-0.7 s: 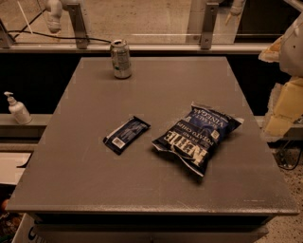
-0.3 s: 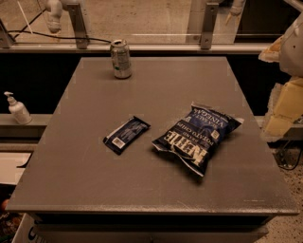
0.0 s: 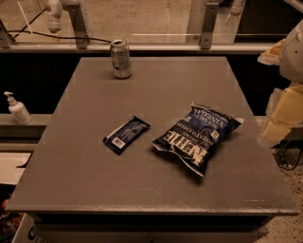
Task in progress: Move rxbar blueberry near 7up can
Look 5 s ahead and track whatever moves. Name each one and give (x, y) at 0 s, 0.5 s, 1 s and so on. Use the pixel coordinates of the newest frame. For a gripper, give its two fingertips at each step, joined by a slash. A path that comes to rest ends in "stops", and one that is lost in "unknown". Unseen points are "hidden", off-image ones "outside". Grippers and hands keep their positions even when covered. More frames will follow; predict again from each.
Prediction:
blue rxbar snack bar: (126, 135) (126, 135) (126, 135) (126, 135) (126, 135) (126, 135) (126, 135) (126, 135) (125, 134) (125, 133) (129, 126)
robot gripper: (263, 142)/(259, 59) (228, 153)/(232, 71) (200, 156)/(209, 78) (176, 154)/(188, 83) (151, 152)/(168, 88) (142, 154)/(160, 95) (134, 155)/(151, 102) (128, 154)/(144, 109) (127, 148)/(140, 115) (128, 140)/(137, 122) (135, 128)/(141, 117)

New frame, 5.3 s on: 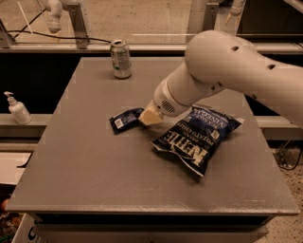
blue rxbar snack bar: (133, 119) (142, 99) (151, 79) (155, 67) (150, 72) (146, 71) (146, 74) (144, 75) (143, 76) stops
robot gripper: (141, 120)/(145, 111) (151, 99)/(154, 91) (161, 79)/(163, 72) (165, 66)/(167, 60) (158, 70)/(161, 64) (152, 70)/(156, 64) (152, 71)/(155, 66) (151, 72)/(154, 66) (149, 73)/(152, 67) (145, 77)/(152, 65) (137, 88)/(152, 61)

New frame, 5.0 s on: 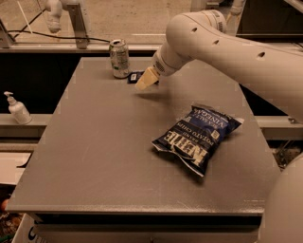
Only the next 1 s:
robot gripper: (137, 88)/(152, 61) (143, 87)/(165, 53) (155, 83)/(181, 48)

